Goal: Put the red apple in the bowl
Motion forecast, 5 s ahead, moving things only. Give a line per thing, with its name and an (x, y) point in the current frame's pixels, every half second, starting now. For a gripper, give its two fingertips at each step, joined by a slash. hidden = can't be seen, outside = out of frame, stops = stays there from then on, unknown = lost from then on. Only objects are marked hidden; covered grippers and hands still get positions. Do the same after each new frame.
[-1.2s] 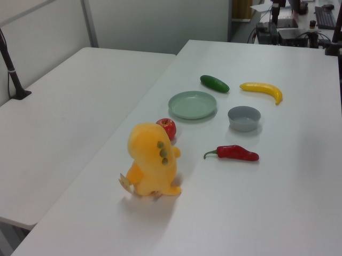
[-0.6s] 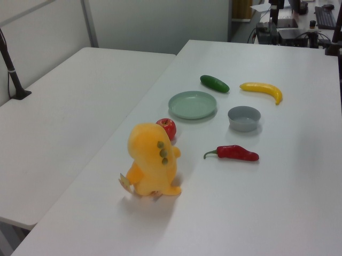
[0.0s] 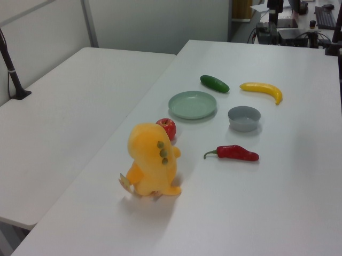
red apple: (166, 130) (166, 130) (166, 130) (166, 130) (166, 130) (166, 130) (166, 130) (166, 130) (166, 129) (167, 120) (172, 94)
gripper: (279, 13)/(273, 21) (276, 18)/(270, 29) (242, 31)/(232, 42) (197, 65)/(184, 73) (172, 91)/(159, 99) (164, 113)/(153, 123) (163, 115)/(154, 128) (164, 115)/(156, 129) (166, 121)/(160, 134) (165, 119)/(159, 132) (172, 86)/(162, 97)

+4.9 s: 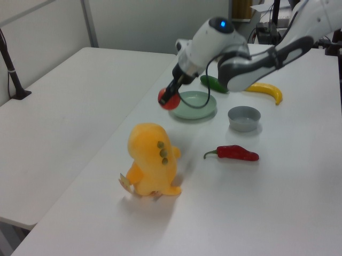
red apple: (169, 99) (190, 71) (233, 68) (257, 92) (245, 103) (238, 114) (240, 116) (242, 118) stops
gripper: (170, 92)/(161, 103) (191, 62)/(180, 73) (236, 61)/(225, 72) (258, 86)/(250, 99) (243, 96)/(237, 108) (237, 107)/(233, 119) (239, 106)/(234, 119) (240, 94)/(234, 108) (243, 60)/(232, 71) (263, 31)/(250, 38) (263, 27)/(254, 33)

